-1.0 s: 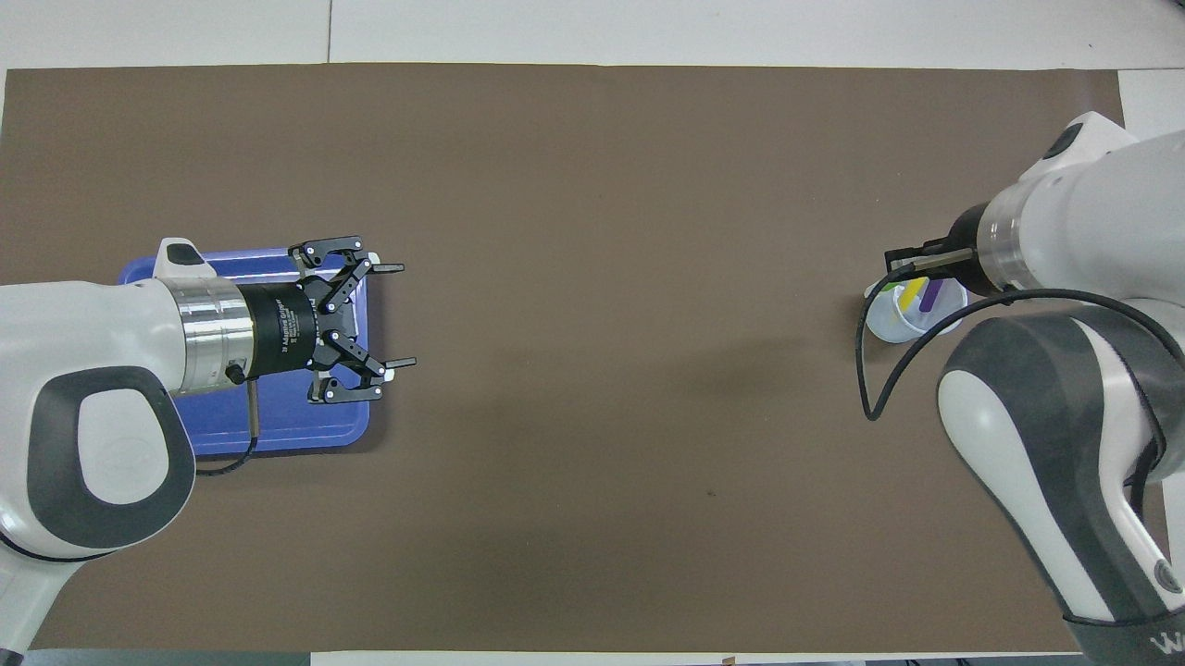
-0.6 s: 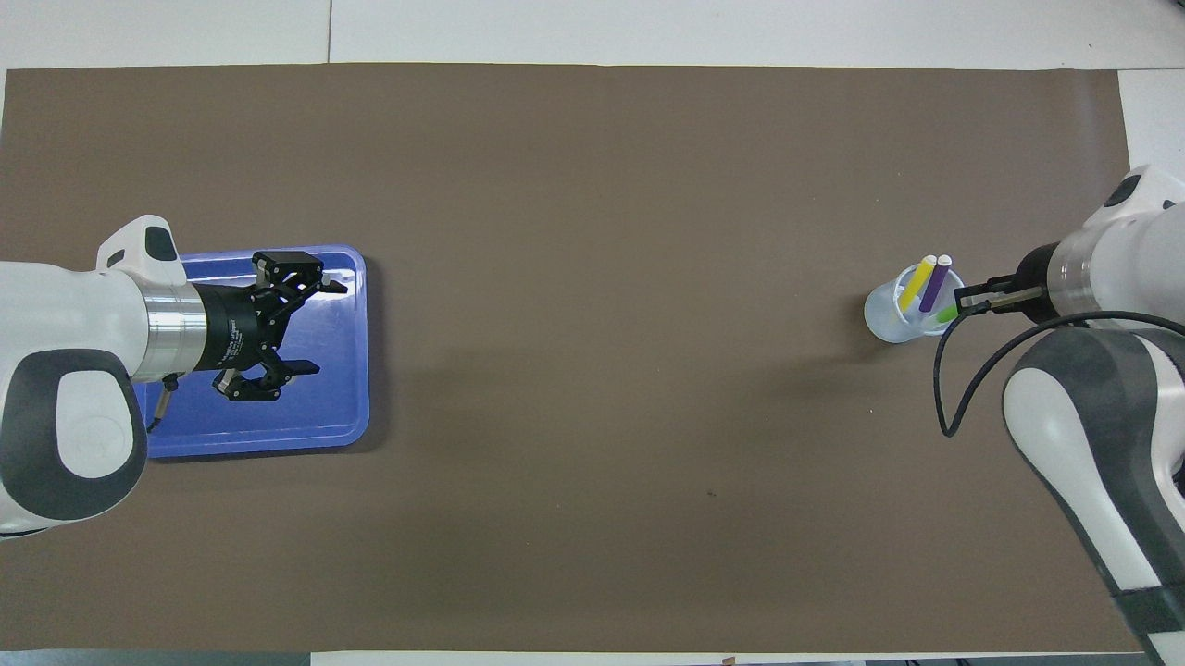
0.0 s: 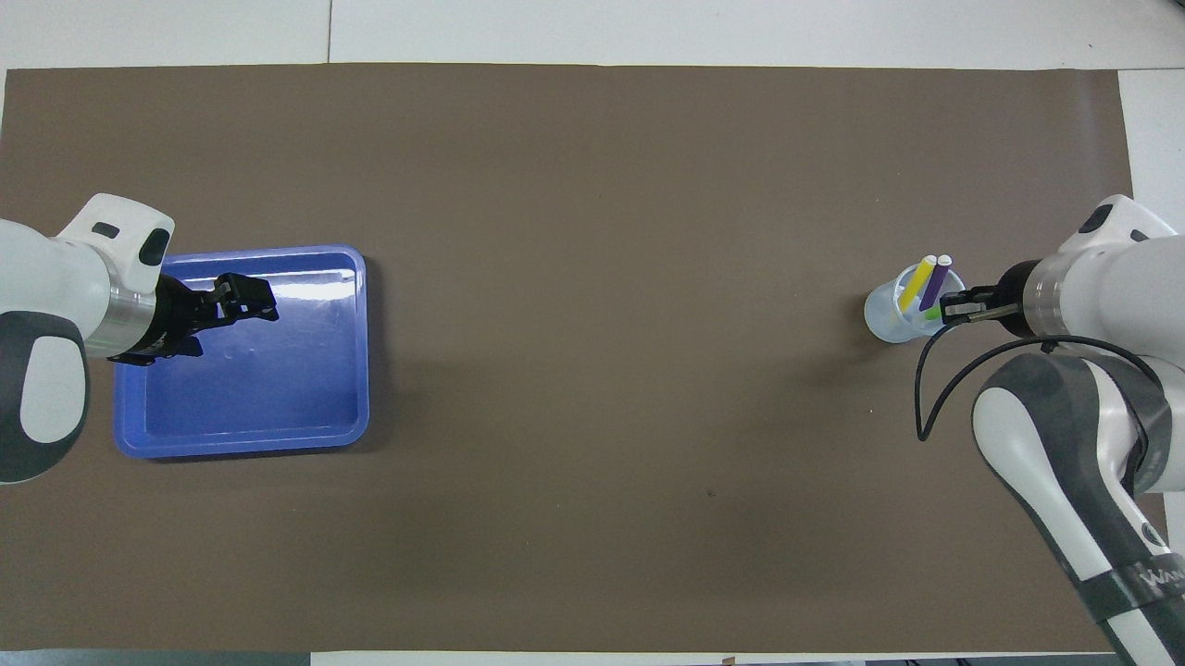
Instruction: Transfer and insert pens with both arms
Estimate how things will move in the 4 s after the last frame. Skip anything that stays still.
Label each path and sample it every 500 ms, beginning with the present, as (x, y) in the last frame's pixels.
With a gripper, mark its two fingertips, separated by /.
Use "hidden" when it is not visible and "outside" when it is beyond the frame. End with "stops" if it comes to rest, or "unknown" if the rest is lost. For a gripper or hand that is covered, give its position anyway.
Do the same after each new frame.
robot's left gripper: (267, 311)/(195, 342) (196, 311)/(107, 325) (150, 304)/(53, 319) (159, 312)/(58, 325) (141, 303)/(38, 319) (155, 303)/(51, 316) stops
robot's right gripper: (966, 297)/(950, 300) (947, 299)/(931, 301) (1001, 284)/(931, 291) (1066, 255)/(981, 265) (1142, 245)/(1042, 253) (1154, 265)/(1053, 271) (1130, 267)/(1030, 273) (1112, 270)/(1011, 275) (1129, 279)/(1026, 282)

